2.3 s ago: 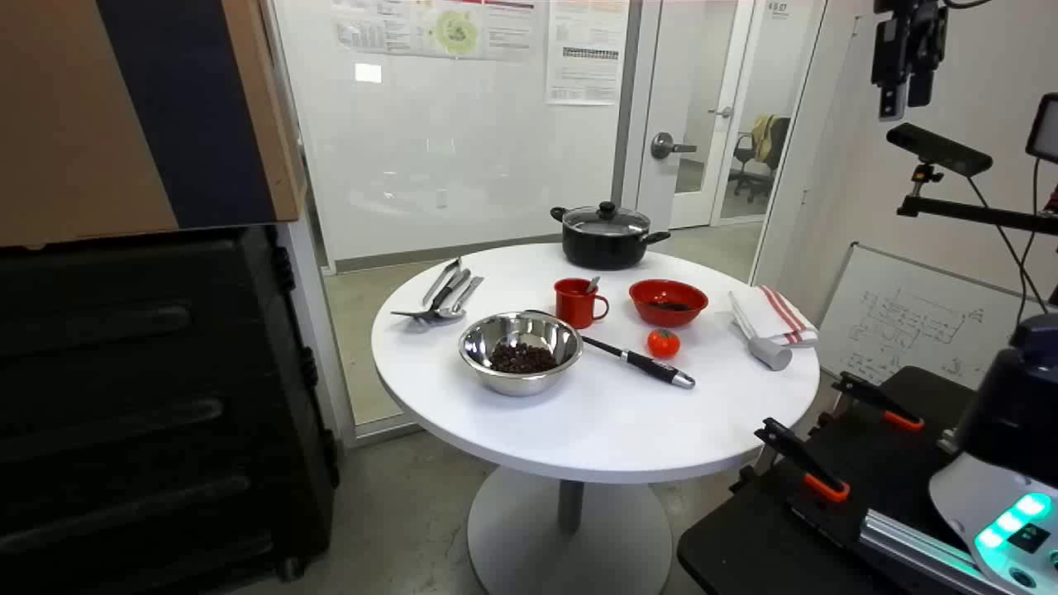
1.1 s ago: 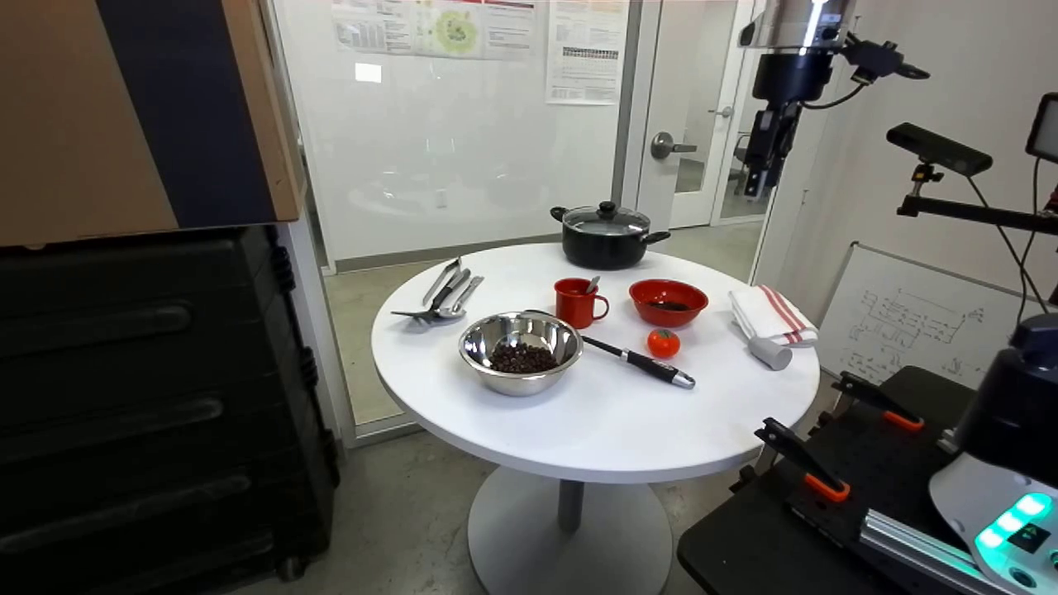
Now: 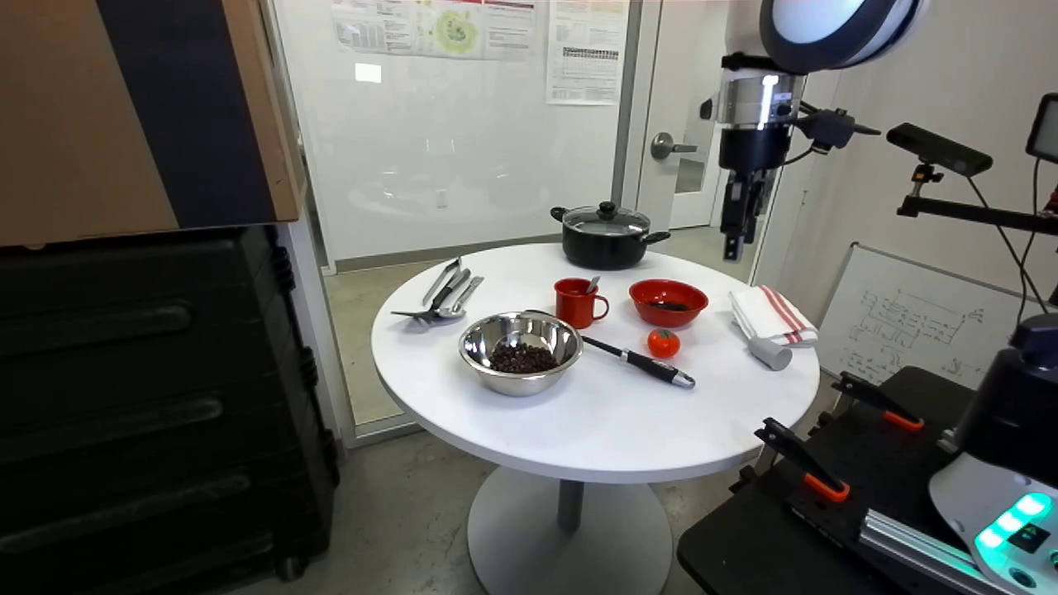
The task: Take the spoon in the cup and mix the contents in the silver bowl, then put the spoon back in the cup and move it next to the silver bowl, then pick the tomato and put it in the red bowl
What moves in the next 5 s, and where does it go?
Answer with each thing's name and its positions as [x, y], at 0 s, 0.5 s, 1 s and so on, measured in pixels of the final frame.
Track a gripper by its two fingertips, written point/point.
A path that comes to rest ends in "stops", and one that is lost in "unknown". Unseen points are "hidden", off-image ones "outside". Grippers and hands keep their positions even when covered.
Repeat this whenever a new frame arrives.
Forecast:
gripper: [743, 242]/[730, 261] [709, 264]/[683, 283] [669, 260]/[627, 268] [642, 258]/[599, 262] [645, 263]/[601, 266] [630, 280]/[584, 281] [615, 275]/[571, 278] [618, 276]/[575, 283] [613, 278]/[571, 286] [608, 281]/[570, 288] [596, 287]/[583, 289]

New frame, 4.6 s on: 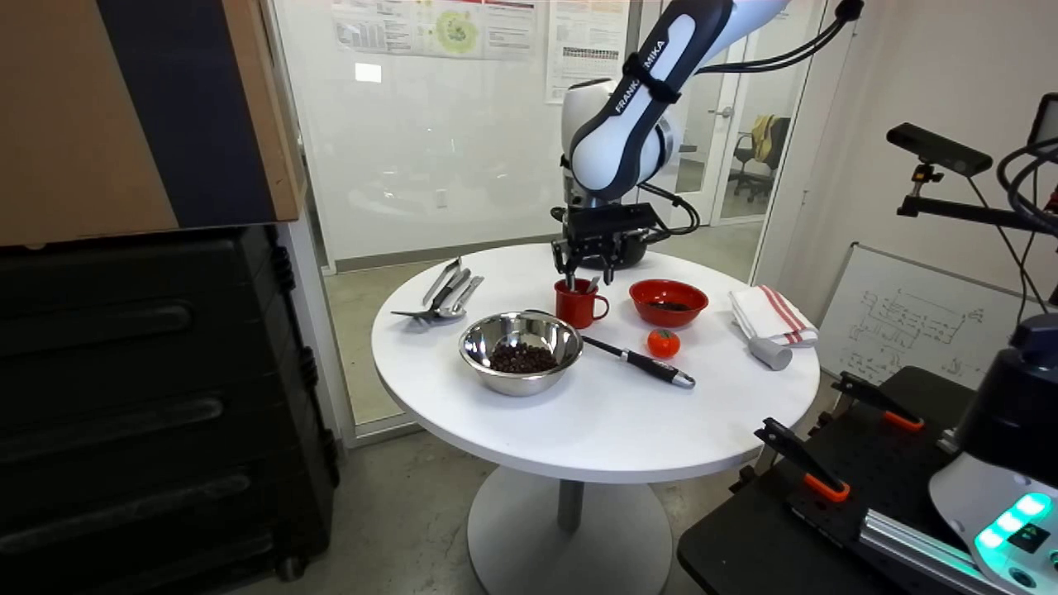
metal spoon: [582, 297] [582, 297] [582, 297] [580, 282] [574, 255] [548, 275] [535, 296] [531, 314] [528, 329] [527, 343] [526, 350]
gripper: [605, 283]/[573, 289] [594, 287]/[585, 289] [593, 287]/[585, 289] [590, 271]/[582, 272] [582, 248]/[574, 249] [561, 264]/[553, 265] [556, 276]/[548, 277] [555, 287]/[547, 288] [546, 311]/[538, 312] [545, 323]/[537, 324] [543, 335]/[535, 336]

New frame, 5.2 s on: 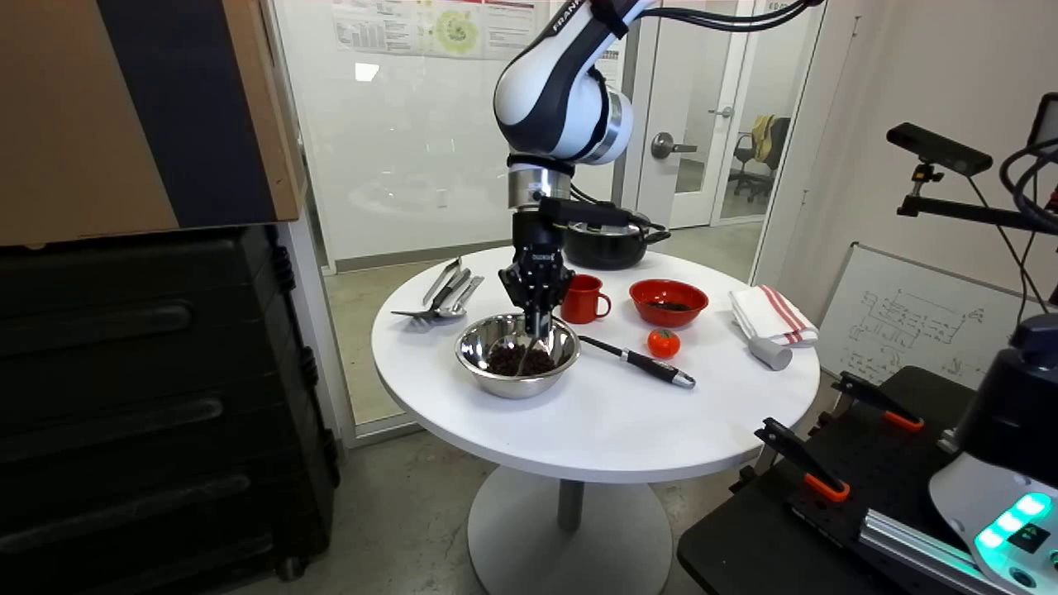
metal spoon: [526, 352] [529, 348] [536, 341] [527, 340] [512, 345] [514, 345] [524, 341] [534, 338] [539, 334] [528, 333] [523, 336]
gripper: [543, 336]/[535, 337] [544, 326]/[537, 327] [558, 318]/[551, 319] [541, 317]/[534, 319] [528, 327]/[521, 330] [528, 325]/[520, 327] [540, 321]/[533, 323] [553, 319]/[547, 321] [561, 313]/[555, 316] [546, 312]/[540, 315] [538, 316]/[531, 319]

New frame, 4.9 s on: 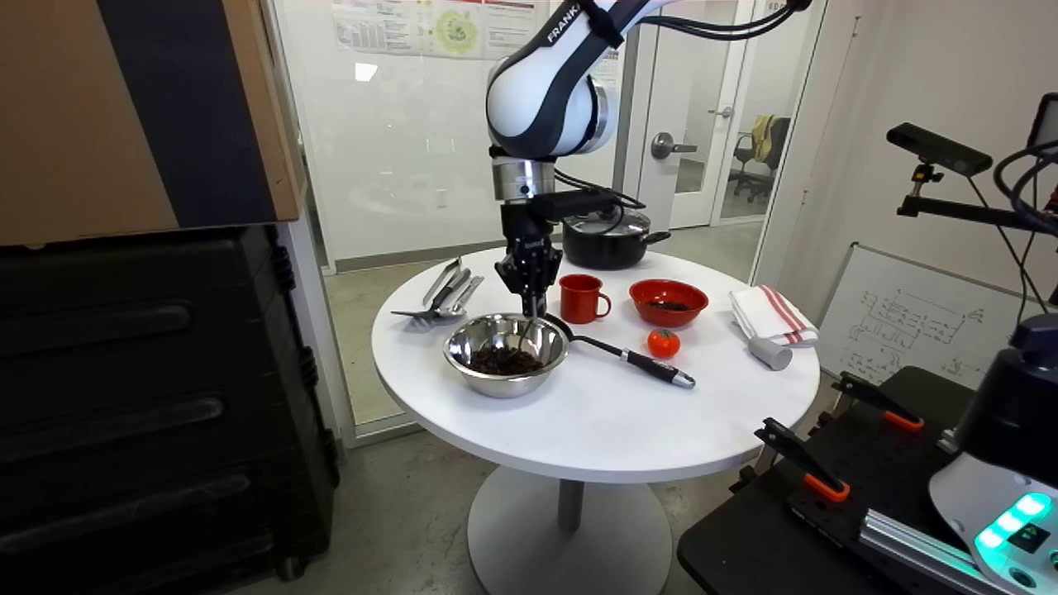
metal spoon: [522, 336] [524, 340] [526, 344] [530, 343] [526, 336] [515, 334] [505, 343] [507, 348] [522, 344] [529, 345] [526, 314]
gripper: [539, 315]/[532, 318] [527, 328]/[520, 331] [535, 330]/[528, 333] [547, 321]/[540, 324] [546, 314]/[540, 318] [530, 314]/[524, 317] [522, 324]/[515, 327] [524, 329]/[518, 332] [543, 326]/[536, 329] [546, 323]/[540, 326] [546, 292]/[539, 294]

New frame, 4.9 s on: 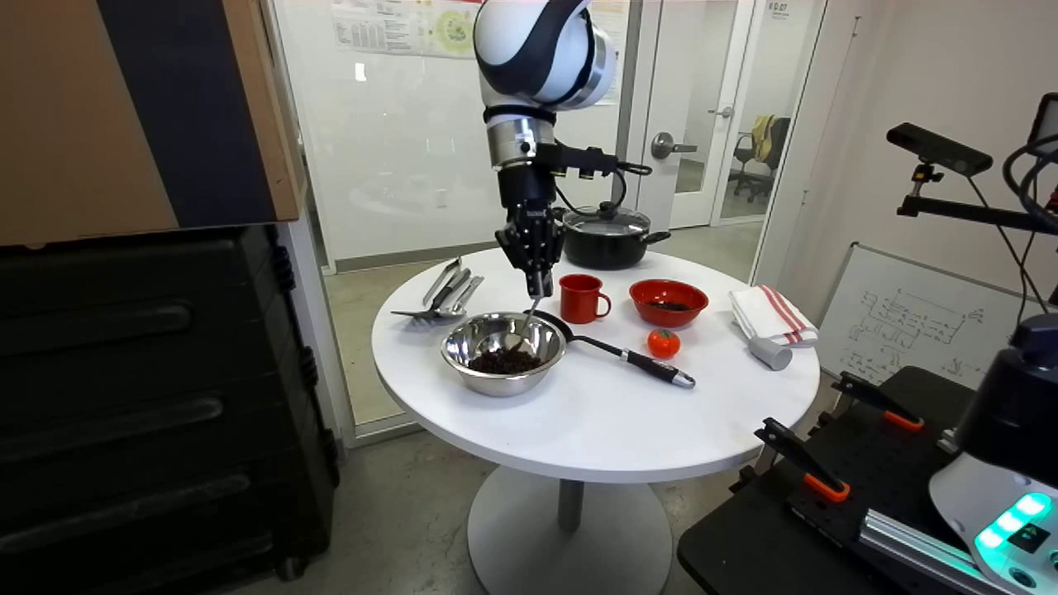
metal spoon: [527, 319] [521, 285] [551, 260] [583, 236] [610, 241] [607, 263] [594, 275] [589, 283] [589, 289] stops
gripper: [546, 297]/[539, 299] [545, 258]/[538, 259] [569, 210]/[562, 210] [604, 210]/[597, 210] [628, 221]/[621, 221] [624, 243]/[617, 242] [608, 254]/[601, 254] [594, 273]/[587, 272] [592, 272]/[573, 271] [598, 252]/[559, 249] [622, 225]/[589, 231]

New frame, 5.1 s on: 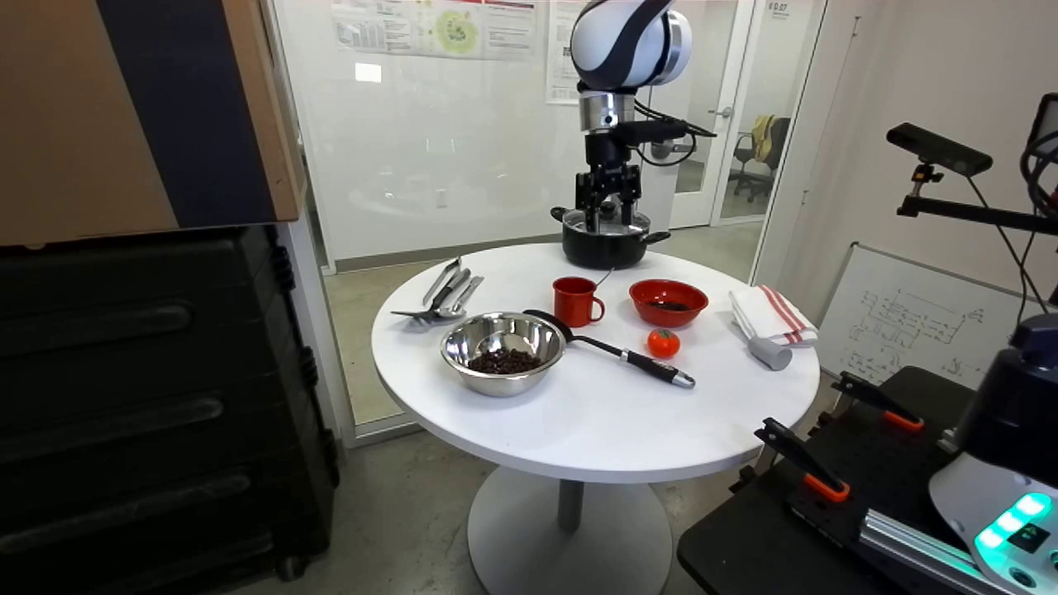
gripper: [628, 226]/[597, 236] [639, 243]/[610, 257] [640, 252]/[612, 265] [644, 267]/[616, 281] [637, 275]/[613, 291] [639, 279]/[619, 295] [633, 279]/[612, 296] [632, 286]/[613, 305] [626, 288]/[607, 306] [619, 294]/[602, 312] [616, 296]/[599, 314]

